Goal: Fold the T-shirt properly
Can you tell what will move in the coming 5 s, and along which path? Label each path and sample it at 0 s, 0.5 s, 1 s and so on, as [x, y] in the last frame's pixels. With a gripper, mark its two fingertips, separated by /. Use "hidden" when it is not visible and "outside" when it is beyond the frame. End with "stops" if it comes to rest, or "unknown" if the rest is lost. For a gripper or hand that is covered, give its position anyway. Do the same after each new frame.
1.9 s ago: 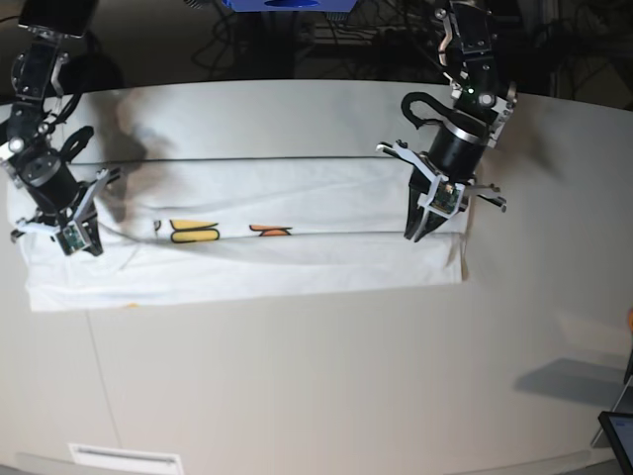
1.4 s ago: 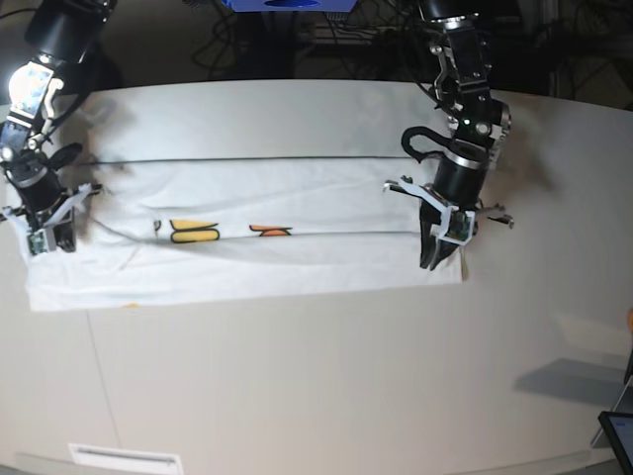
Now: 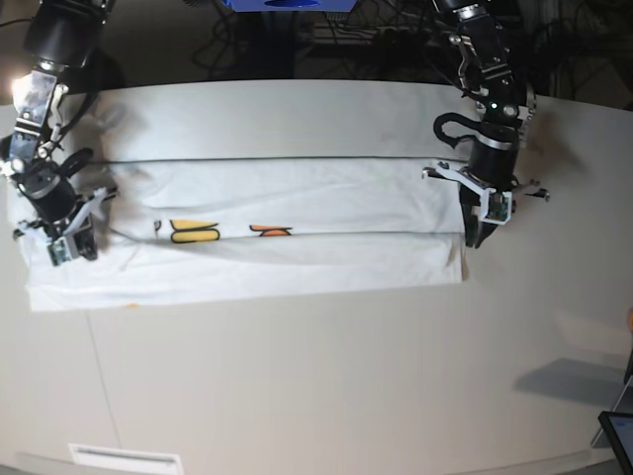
white T-shirt: [238, 231] [239, 233] [239, 233] [239, 233] [239, 233] [239, 233] [239, 233] [232, 233] [210, 233] [187, 234] [176, 234]
robot's left gripper: [470, 242]/[465, 241] [515, 208]/[509, 208] [541, 230]/[507, 233] [527, 225]/[503, 238] [486, 236]/[461, 249] [455, 236]/[428, 246] [437, 230]/[435, 230] [439, 240]/[436, 241] [336, 264]/[332, 263] [261, 256]/[257, 255] [223, 254]/[219, 254]
robot's right gripper: [83, 258]/[83, 258] [97, 246]/[97, 246] stops

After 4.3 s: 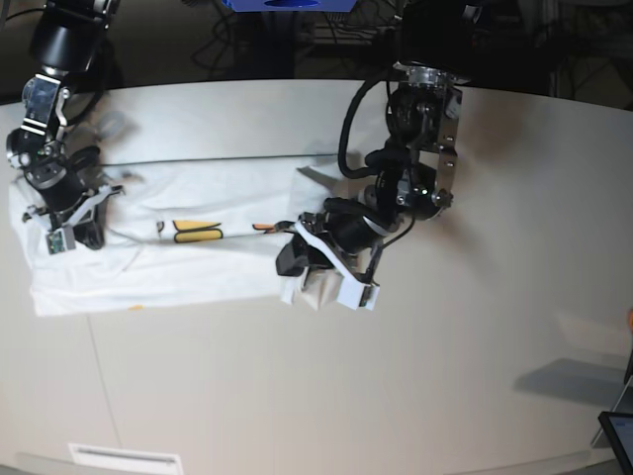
white T-shirt: [192, 234] [181, 234] [170, 234] [166, 234] [165, 234] [165, 234] [165, 234] [165, 234] [165, 234] [165, 234] [176, 229]
robot's left gripper: [285, 262]/[281, 262] [228, 259]/[225, 259] [200, 239]/[197, 238] [201, 270]/[197, 270] [199, 281]/[196, 280] [200, 278]/[197, 277] [180, 269]/[162, 262] [143, 286]/[125, 273] [218, 234]/[217, 233] [240, 249]/[240, 249] [266, 231]/[266, 230]

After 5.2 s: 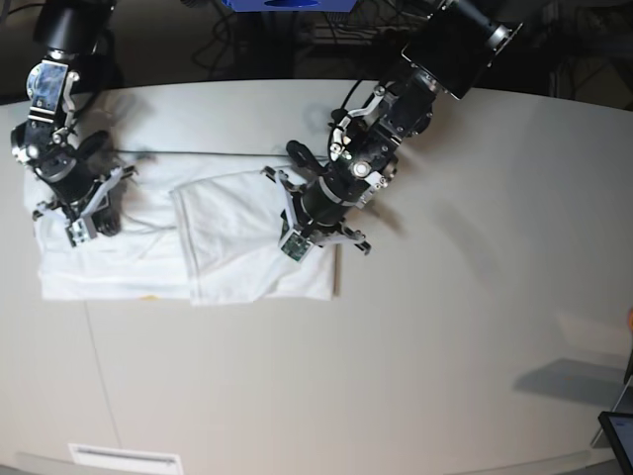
white T-shirt: [184, 227] [206, 224] [206, 224] [206, 224] [206, 224] [206, 224] [205, 223] [200, 223] [195, 222] [182, 222] [164, 222]
robot's left gripper: [289, 234]/[289, 234] [312, 235]/[312, 235] [326, 249]/[326, 249] [415, 234]/[415, 234] [412, 213]/[412, 213] [383, 213]/[383, 213] [368, 226]/[368, 226] [350, 233]/[350, 233] [329, 227]/[329, 227] [291, 230]/[291, 230] [295, 232]/[294, 232]
robot's right gripper: [106, 234]/[105, 234] [62, 265]/[38, 271] [17, 232]/outside [27, 240]/[2, 224] [49, 236]/[23, 222] [68, 238]/[43, 225] [88, 231]/[63, 222] [92, 226]/[72, 220] [85, 214]/[83, 213] [62, 214]/[60, 213] [28, 230]/[26, 230]

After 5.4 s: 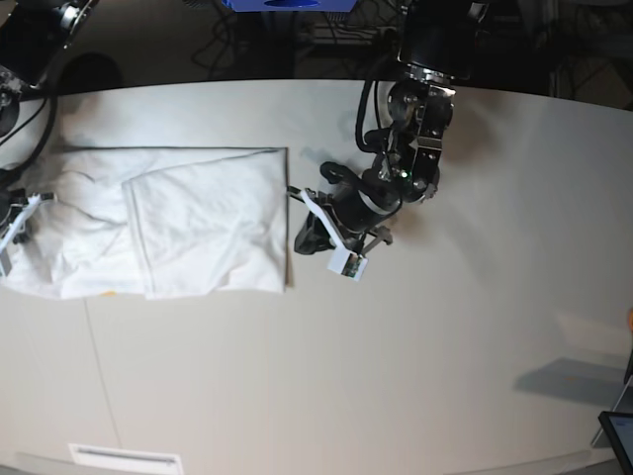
white T-shirt: [149, 222] [148, 225] [146, 227] [144, 229] [137, 229] [126, 229] [133, 228] [143, 226] [147, 226] [157, 226] [165, 226]
robot's left gripper: [296, 242]/[296, 242] [317, 239]/[317, 239] [317, 239]/[317, 239] [299, 245]/[299, 245] [280, 242]/[280, 242] [267, 239]/[267, 239] [277, 244]/[276, 244] [280, 243]/[280, 243] [252, 247]/[252, 247] [250, 253]/[250, 253] [246, 253]/[246, 253]
robot's right gripper: [27, 235]/[25, 236] [31, 254]/[29, 255] [39, 264]/[36, 264] [37, 264]/[34, 265] [21, 263]/[18, 264] [5, 272]/[2, 273] [35, 272]/[32, 273] [48, 275]/[45, 276] [53, 268]/[50, 269] [79, 266]/[76, 267] [96, 267]/[93, 269]

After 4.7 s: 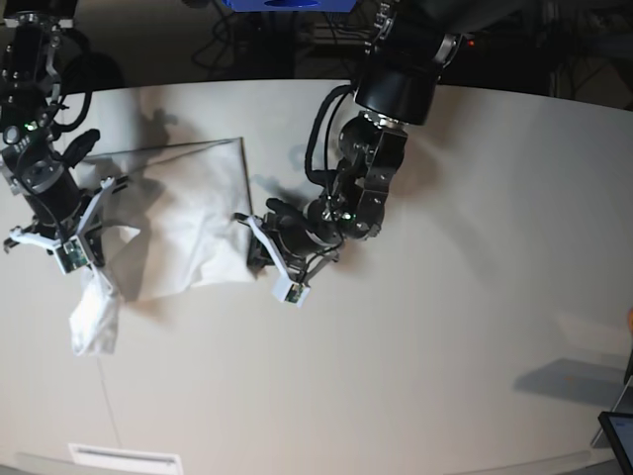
white T-shirt: [162, 226] [166, 227] [180, 224] [185, 224] stops
robot's left gripper: [247, 252]/[247, 252] [250, 254]/[250, 254] [317, 253]/[317, 253] [354, 249]/[354, 249] [352, 243]/[352, 243] [353, 244]/[353, 244] [350, 243]/[350, 243] [350, 241]/[350, 241] stops
robot's right gripper: [93, 265]/[90, 266] [110, 263]/[107, 264] [190, 254]/[188, 256] [236, 207]/[194, 247] [171, 240]/[111, 266] [53, 243]/[4, 245] [83, 232]/[82, 233] [114, 232]/[113, 232] [136, 223]/[135, 223] [120, 252]/[119, 252] [160, 229]/[160, 230]

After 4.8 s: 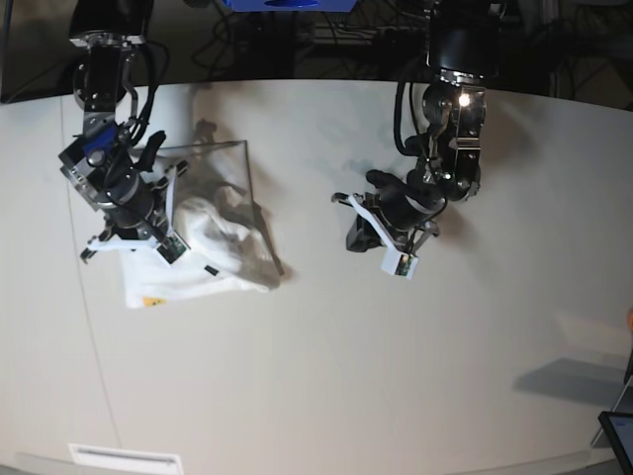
white T-shirt: [186, 224] [186, 224] [188, 223] [188, 223] [191, 222] [194, 222] [194, 222] [194, 222] [194, 222] [194, 222] [223, 236]
robot's left gripper: [349, 238]/[349, 238] [350, 239]/[349, 239] [350, 239]/[350, 239] [350, 239]/[350, 239] [351, 239]/[350, 239] [373, 238]/[372, 238] [376, 254]/[375, 254] [226, 256]/[226, 256] [207, 213]/[207, 213] [174, 207]/[174, 207] [211, 183]/[211, 183]
robot's right gripper: [152, 247]/[152, 248] [161, 206]/[161, 207] [200, 160]/[200, 160] [170, 214]/[169, 214] [234, 209]/[234, 209] [260, 183]/[260, 183] [239, 197]/[238, 198] [188, 214]/[187, 215] [130, 231]/[130, 232] [68, 242]/[68, 243] [35, 232]/[35, 232]

